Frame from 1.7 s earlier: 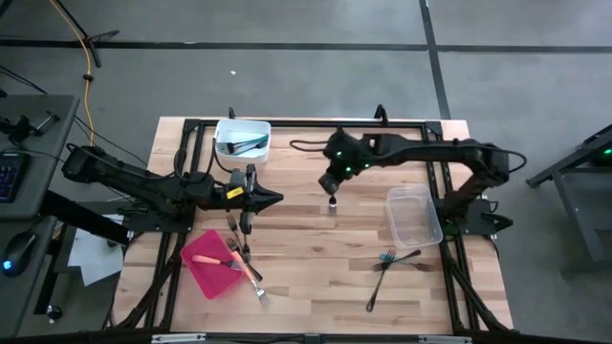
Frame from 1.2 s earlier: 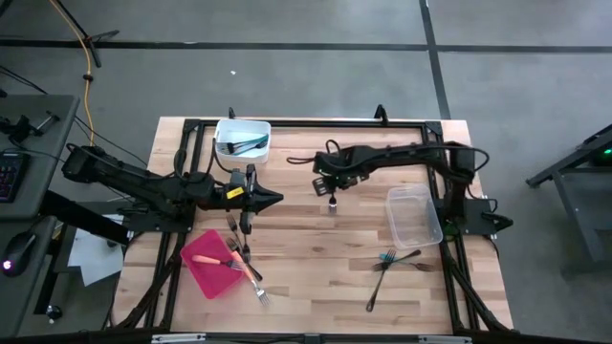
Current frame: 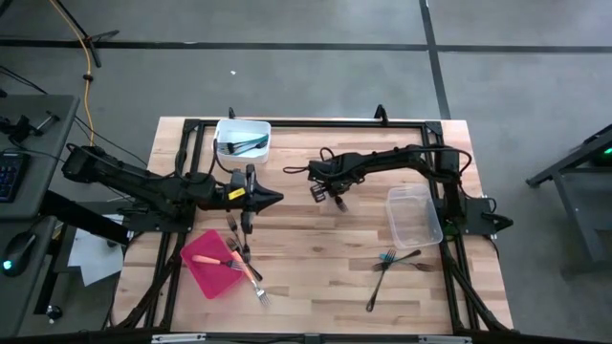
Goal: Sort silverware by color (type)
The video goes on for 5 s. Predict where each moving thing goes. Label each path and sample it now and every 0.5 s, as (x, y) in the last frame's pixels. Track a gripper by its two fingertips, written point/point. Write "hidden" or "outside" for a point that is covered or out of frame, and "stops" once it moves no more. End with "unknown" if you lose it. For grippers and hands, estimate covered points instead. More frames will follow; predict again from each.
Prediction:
dark metal fork: (332, 189) (322, 192) (313, 196) (305, 193) (305, 193) (305, 192) (334, 194) (371, 197) (401, 201) (409, 209) (414, 211)
robot's left gripper: (284, 197)/(284, 197) (284, 197)/(284, 197) (284, 195)/(284, 195) (284, 188)/(284, 189) (283, 182)/(283, 194) stops
robot's right gripper: (337, 194)/(337, 194) (352, 199)/(352, 199) (324, 205)/(324, 205) (305, 197)/(305, 197) (306, 195)/(306, 195) (306, 194)/(306, 194) (309, 194)/(309, 194) (384, 195)/(384, 195) (416, 209)/(416, 209) (423, 221)/(423, 221) (420, 215)/(420, 215)

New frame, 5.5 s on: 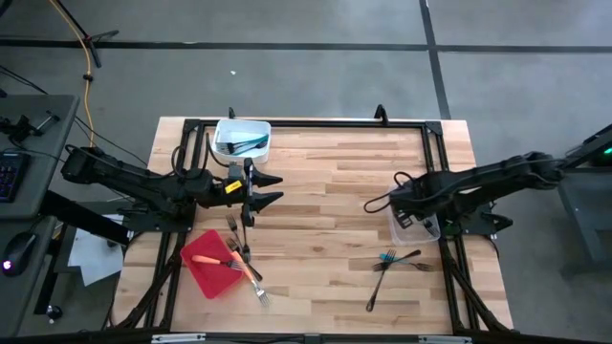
robot's left gripper: (283, 181)/(284, 193) (283, 181)/(284, 193) (283, 181)/(284, 193) (283, 181)/(284, 193) (283, 181)/(284, 193) (283, 181)/(284, 193) (283, 181)/(284, 193) (284, 193)/(286, 201) (249, 232)/(259, 235) (242, 233)/(253, 236) (240, 234)/(250, 236)
robot's right gripper: (421, 213)/(421, 213) (420, 213)/(421, 213) (420, 213)/(422, 212) (416, 216)/(423, 211) (340, 196)/(344, 189) (326, 183)/(328, 174) stops

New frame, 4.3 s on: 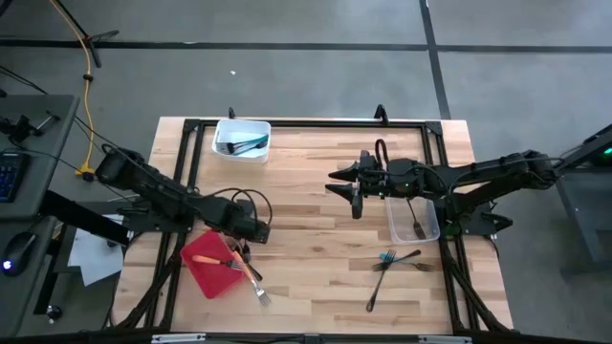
dark metal fork: (245, 238) (244, 238) (244, 239) (241, 237) (289, 211) (291, 199) (294, 186) stops
robot's left gripper: (244, 233)/(254, 236) (240, 234)/(251, 237) (244, 233)/(246, 233) (248, 231)/(248, 231) (291, 209)/(291, 209) (284, 166)/(284, 166) (293, 177)/(294, 177) (303, 180)/(303, 180) (290, 181)/(290, 181) (295, 185)/(295, 185) (297, 184)/(297, 184)

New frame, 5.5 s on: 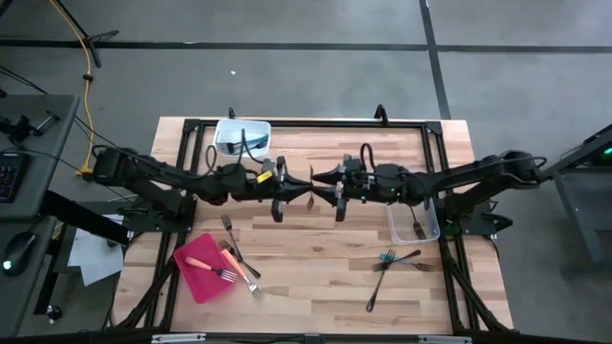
dark metal fork: (311, 188) (317, 190) (316, 190) (311, 188) (307, 185) (304, 181) (301, 176) (298, 170) stops
robot's left gripper: (313, 187)/(313, 187) (319, 188)/(319, 188) (319, 187)/(319, 188) (306, 179)/(307, 185) (303, 181)/(304, 181) (302, 180)/(302, 180) (289, 168)/(289, 168) stops
robot's right gripper: (309, 187)/(311, 178) (307, 185)/(308, 180) (308, 182)/(308, 182) (317, 181)/(317, 181) (318, 177)/(318, 177) (318, 175)/(318, 174) (320, 167)/(325, 157) (317, 167)/(320, 155) (318, 161)/(319, 159) stops

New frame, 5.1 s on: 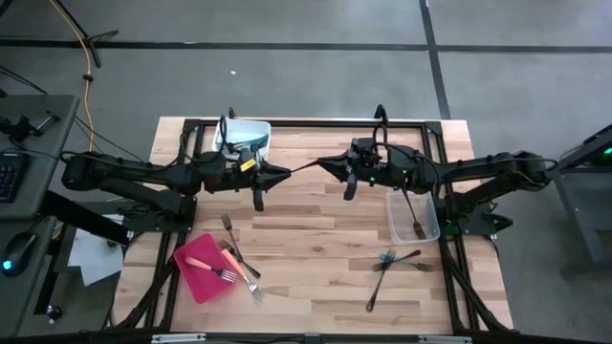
dark metal fork: (297, 169) (317, 161) (357, 162) (353, 165) (351, 169) (405, 187) (415, 204) (420, 214) (416, 218) (404, 226) (404, 226)
robot's left gripper: (291, 171)/(291, 173) (273, 162)/(275, 172) (253, 156)/(254, 166) (255, 161)/(255, 171) (261, 168)/(261, 168) (272, 172)/(272, 172) (275, 173)/(275, 173) (275, 173)/(275, 173) (275, 173)/(275, 173) (274, 172)/(274, 172) (261, 165)/(261, 165)
robot's right gripper: (318, 162)/(318, 162) (336, 155)/(336, 155) (365, 158)/(365, 158) (362, 160)/(362, 160) (361, 163)/(361, 163) (408, 173)/(408, 173) (414, 200)/(414, 200) (423, 210)/(423, 210) (417, 211)/(418, 209) (415, 219)/(422, 209) (326, 199)/(329, 189)

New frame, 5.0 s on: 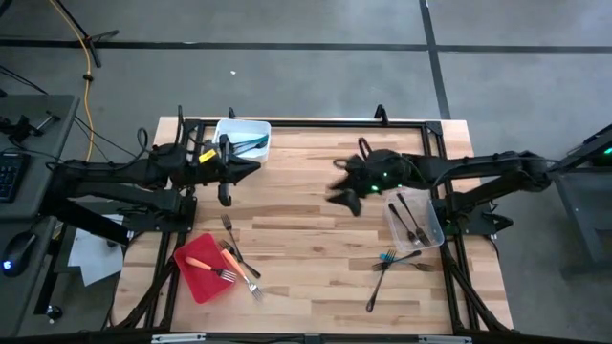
dark metal fork: (381, 280) (381, 280) (381, 280) (381, 280) (381, 280) (381, 280) (381, 280) (371, 273) (354, 262) (332, 242) (294, 197)
robot's right gripper: (326, 199)/(329, 189) (305, 183)/(305, 169) (305, 183)/(305, 169) (311, 197)/(309, 186) (365, 270)/(373, 264) (379, 272)/(393, 273) (375, 281)/(388, 283) (379, 279)/(380, 279) (368, 275)/(369, 275) (329, 244)/(329, 244) (295, 191)/(295, 191)

